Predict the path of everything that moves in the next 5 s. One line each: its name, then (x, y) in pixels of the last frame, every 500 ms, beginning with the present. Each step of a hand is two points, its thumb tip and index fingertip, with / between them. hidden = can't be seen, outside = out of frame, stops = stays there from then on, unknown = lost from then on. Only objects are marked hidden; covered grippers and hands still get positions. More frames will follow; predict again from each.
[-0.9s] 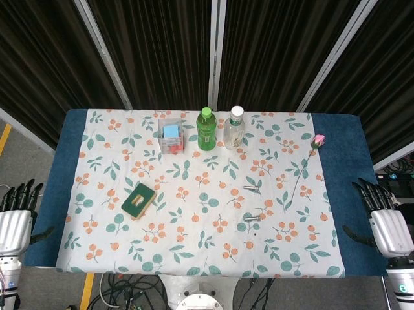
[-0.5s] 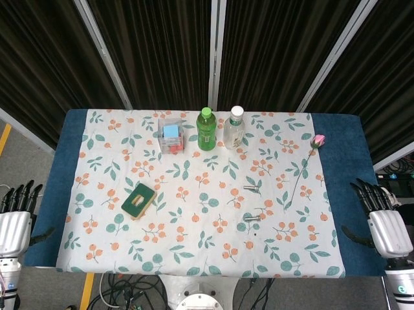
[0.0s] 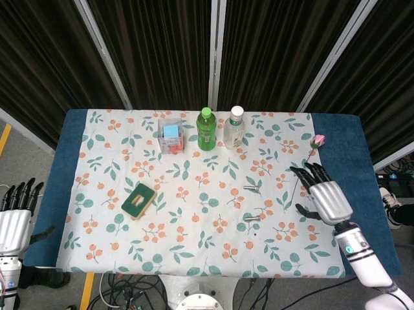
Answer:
silver metal bolt: (251, 188) (251, 188) (251, 188) hidden (254, 186) (260, 181) (269, 178) stops
right robot hand: (296, 205)/(290, 167) (252, 196)/(245, 178) (247, 192)/(243, 184) (247, 190)/(244, 184) (249, 188)/(247, 183) (256, 184)/(254, 179) (265, 180)/(263, 175) (271, 178)/(269, 173) (272, 178)/(270, 172) (266, 183)/(260, 169) (256, 210)/(248, 198)

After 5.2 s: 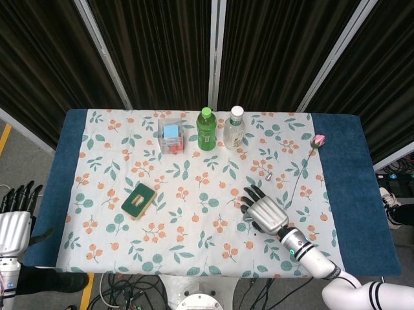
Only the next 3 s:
silver metal bolt: (252, 218) hidden hidden hidden (249, 214) (247, 211) (248, 210)
right robot hand: (252, 223)/(243, 213) (248, 221)/(242, 213) (247, 220)/(243, 214) (247, 219)/(243, 214) (246, 217)/(243, 213) (246, 213)/(243, 208) (246, 211)/(241, 205)

